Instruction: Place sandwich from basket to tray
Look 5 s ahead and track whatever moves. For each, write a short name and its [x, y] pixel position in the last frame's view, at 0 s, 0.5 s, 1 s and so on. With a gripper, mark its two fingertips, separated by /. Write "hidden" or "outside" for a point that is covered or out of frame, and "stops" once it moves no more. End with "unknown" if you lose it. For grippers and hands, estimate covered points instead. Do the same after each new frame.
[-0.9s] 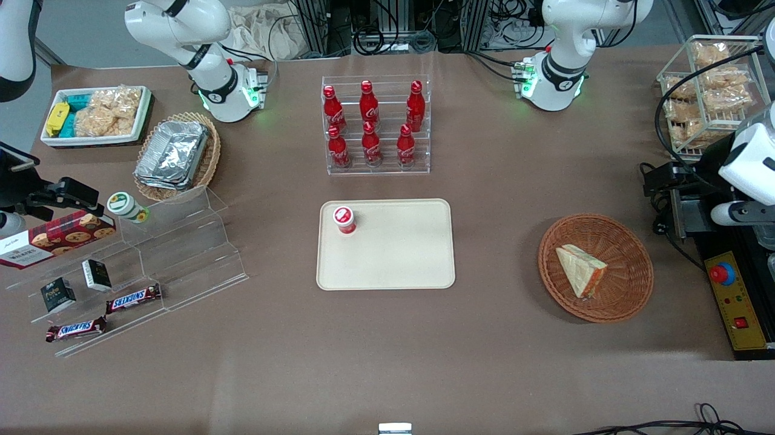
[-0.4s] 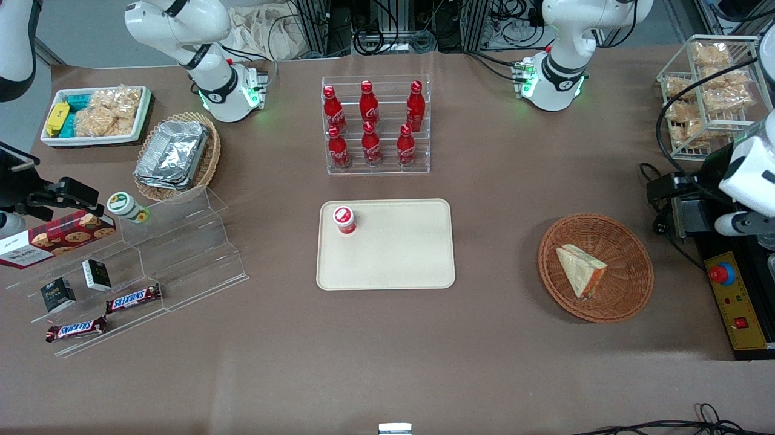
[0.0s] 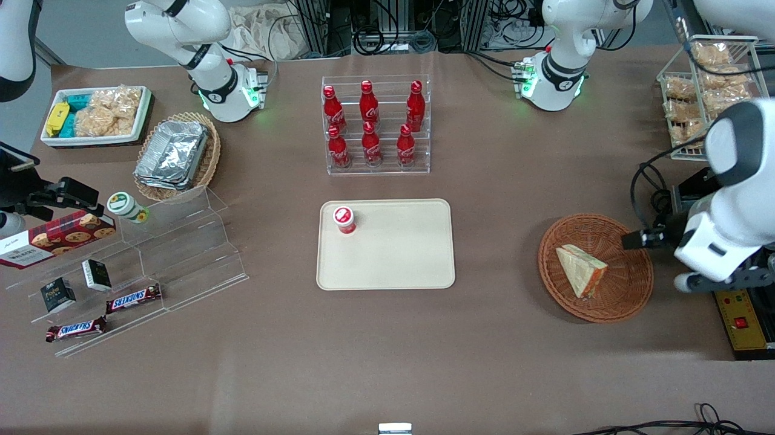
triangular sandwich: [580, 268] [580, 268] [580, 268] [592, 268] [587, 240] [555, 198] hidden hidden hidden hidden [430, 245]
gripper: [628, 252]/[672, 247] [589, 281]/[624, 275] [579, 274]/[610, 269] [596, 282]/[604, 280] [617, 244]/[624, 243] [541, 191]/[548, 190] [446, 231]/[452, 229] [433, 251]/[438, 249] [424, 252]/[440, 246] [430, 254]/[464, 241] [502, 245]/[542, 230]

